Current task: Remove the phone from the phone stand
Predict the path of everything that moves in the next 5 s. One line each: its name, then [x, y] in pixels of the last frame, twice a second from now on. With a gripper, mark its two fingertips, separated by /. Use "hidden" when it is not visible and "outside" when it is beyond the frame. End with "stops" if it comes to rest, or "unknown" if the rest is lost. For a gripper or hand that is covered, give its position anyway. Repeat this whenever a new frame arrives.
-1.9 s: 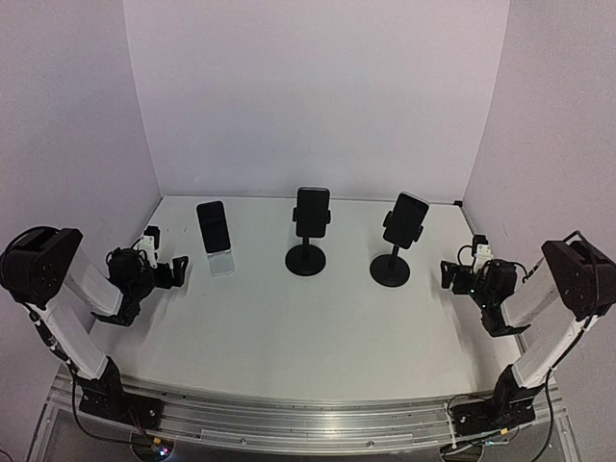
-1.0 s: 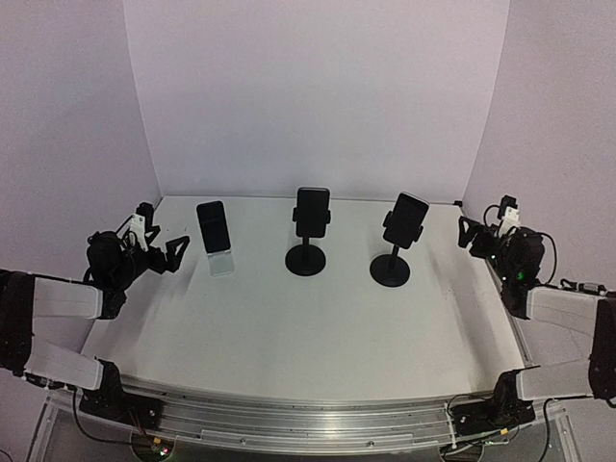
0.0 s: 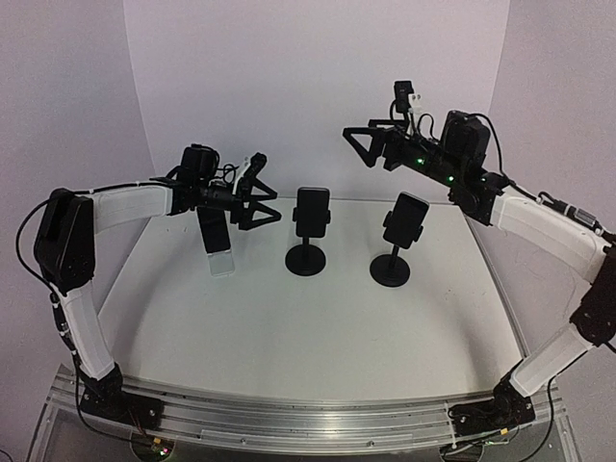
black phone: [312, 213] [312, 213] [313, 212] [310, 215] [305, 221] stops
black round-base phone stand: [308, 243] [308, 243] [308, 243] [305, 246] [300, 255] stops
robot's left gripper: [276, 196]/[280, 217] [297, 203]/[302, 217] [302, 209]/[305, 215] [301, 211]/[303, 217] [295, 220]/[299, 225] [290, 225]/[296, 229] [291, 225]/[296, 230] [290, 224]/[298, 235] [287, 206]/[295, 217] [292, 196]/[299, 206] [297, 204]/[301, 208]
robot's right gripper: [346, 131]/[371, 124] [340, 152]/[365, 145] [340, 165]/[364, 158] [335, 168]/[360, 161] [316, 185]/[343, 179] [313, 199]/[339, 195] [317, 222]/[336, 215] [316, 231]/[334, 223] [321, 239]/[334, 233] [320, 237]/[330, 232] [318, 234]/[328, 229]

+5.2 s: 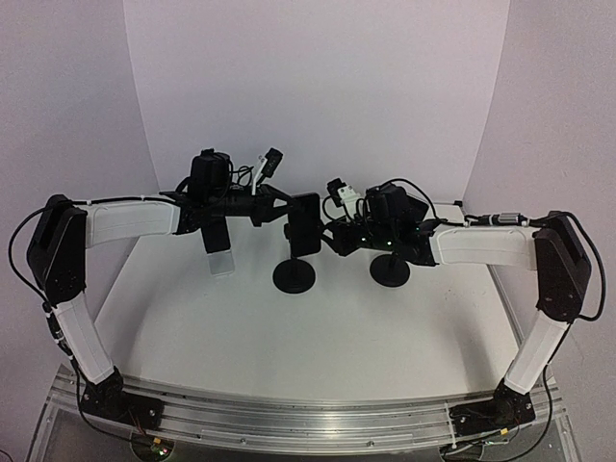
robot's right gripper: [318, 233]/[327, 228] [319, 232]/[326, 229] [319, 229]/[323, 227] [322, 227]/[322, 227] [323, 227]/[323, 227] [323, 227]/[324, 227] stops

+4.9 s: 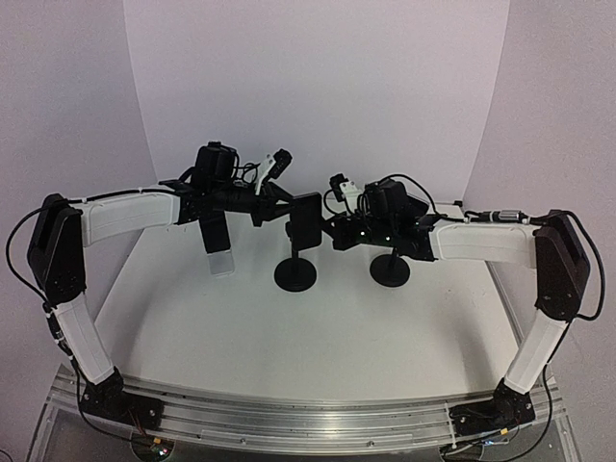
black phone: [306, 221] [306, 220] [306, 220] [305, 219] [307, 220] [308, 220] [310, 216] [311, 211] [311, 205] [291, 196] [279, 192]
black round-base phone stand: [298, 255] [299, 255] [299, 255] [299, 255] [299, 255] [299, 254] [299, 254] [300, 254] [300, 254] [312, 248] [325, 244]
robot's left gripper: [298, 205]/[299, 207] [297, 204]/[298, 206] [296, 204]/[298, 206] [296, 204]/[298, 206] [297, 202]/[298, 204] [298, 205]/[299, 207] [299, 205]/[300, 208] [300, 196]/[300, 199] [299, 191]/[300, 193] [282, 177]/[283, 178] [267, 172]/[268, 172]
robot's right gripper: [327, 225]/[327, 225] [328, 224]/[328, 224] [328, 223]/[328, 223] [328, 223]/[328, 223] [329, 222]/[329, 222] [330, 221]/[330, 221] [330, 220]/[330, 220] [330, 220]/[331, 220] [331, 220]/[331, 220] [345, 215]/[345, 215] [353, 211]/[353, 211]

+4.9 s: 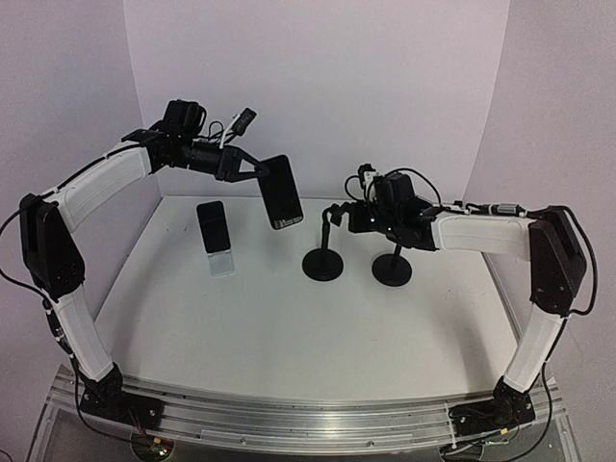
black phone: [280, 192] [276, 192] [272, 193] [271, 199] [270, 214] [280, 255] [293, 294] [294, 321] [291, 330] stops
robot's left gripper: [267, 172]/[268, 172] [265, 172]/[266, 173] [260, 174]/[262, 175] [260, 179]/[261, 179] [260, 193]/[261, 193] [271, 228]/[272, 228] [290, 279]/[291, 278] [288, 303]/[289, 302] [285, 312]/[288, 309] [280, 315]/[286, 311] [280, 308]/[287, 305]
robot's right gripper: [353, 211]/[353, 211] [348, 209]/[348, 209] [343, 207]/[343, 207] [340, 210]/[343, 211] [336, 208]/[344, 208] [337, 197]/[348, 197] [341, 193]/[351, 193] [339, 203]/[350, 205] [335, 207]/[348, 208] stops

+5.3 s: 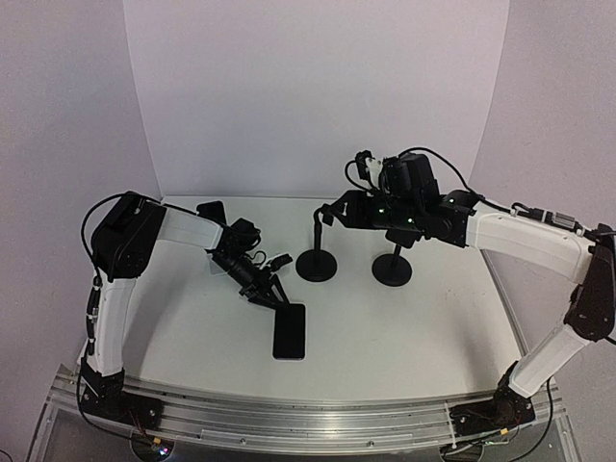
black phone: [408, 220] [408, 220] [408, 220] [408, 220] [408, 220] [408, 220] [408, 220] [407, 219] [406, 219] [397, 234] [372, 255]
black round-base phone stand: [397, 250] [397, 250] [397, 250] [397, 250] [397, 250] [397, 250] [397, 250] [397, 250] [397, 250] [385, 265] [361, 288]
robot's left gripper: [280, 308]/[288, 305] [284, 302]/[291, 299] [281, 286]/[287, 285] [268, 257]/[273, 261] [259, 235]/[262, 243] [263, 225]/[264, 234] [264, 221]/[265, 231] [269, 214]/[271, 224] [279, 211]/[279, 222] [292, 214]/[290, 226] [317, 237]/[315, 251]
robot's right gripper: [331, 209]/[345, 211] [331, 210]/[345, 211] [353, 211]/[373, 213] [398, 217]/[434, 225] [415, 230]/[437, 229] [416, 235]/[431, 228] [411, 234]/[421, 225] [407, 233]/[413, 225] [406, 230]/[409, 227] [401, 244]/[403, 240] [372, 269]/[372, 264]

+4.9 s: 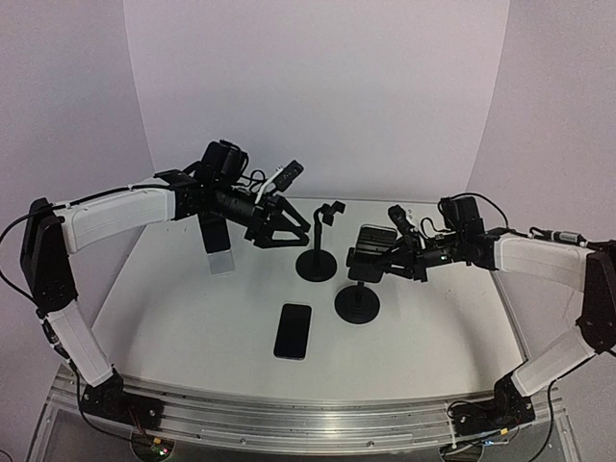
robot's left gripper: [309, 229]/[307, 242] [342, 242]/[342, 259] [359, 236]/[360, 254] [371, 236]/[373, 250] [373, 244]/[373, 247] [369, 244]/[370, 247] [371, 244]/[371, 248] [370, 241]/[371, 245] [369, 242]/[370, 246] [365, 241]/[366, 244] [363, 239]/[364, 242]
robot's right gripper: [375, 265]/[376, 260] [372, 270]/[372, 260] [377, 268]/[382, 243] [390, 270]/[404, 252] [389, 274]/[405, 263] [389, 277]/[404, 270] [384, 282]/[398, 275] [381, 272]/[394, 265] [370, 270]/[390, 249] [369, 269]/[377, 248] [368, 265]/[369, 258]

